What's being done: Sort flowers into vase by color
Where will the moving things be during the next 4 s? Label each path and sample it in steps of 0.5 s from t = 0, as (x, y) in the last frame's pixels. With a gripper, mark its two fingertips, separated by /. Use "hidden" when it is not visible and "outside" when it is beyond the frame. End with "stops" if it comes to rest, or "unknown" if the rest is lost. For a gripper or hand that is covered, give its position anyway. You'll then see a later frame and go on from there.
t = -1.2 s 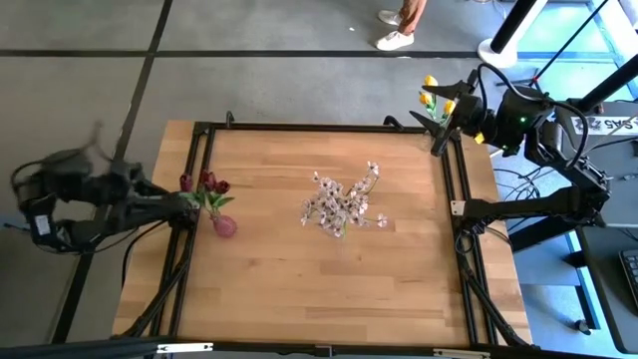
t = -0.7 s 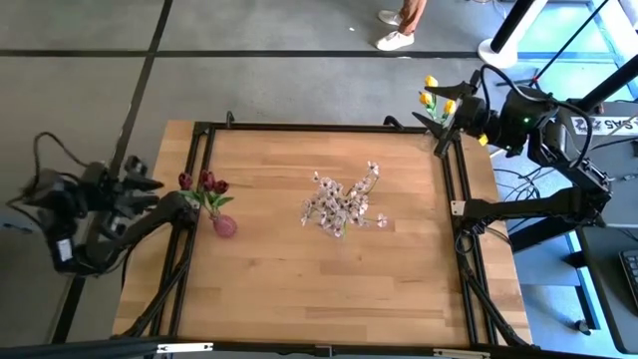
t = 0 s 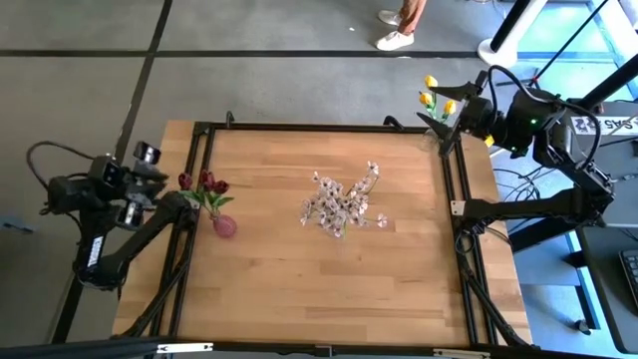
robot's left gripper: (169, 179)/(167, 184) (159, 110)/(159, 110) (191, 117)/(191, 117) (212, 131)/(212, 131) (230, 147)/(230, 147) (241, 165)/(241, 165) stops
robot's right gripper: (416, 112)/(428, 89) (422, 117)/(434, 94) (421, 120)/(432, 97) (416, 130)/(423, 108) (396, 138)/(396, 137) (397, 168)/(397, 167) (410, 180)/(410, 180) (401, 186)/(401, 185) (401, 186)/(401, 185)

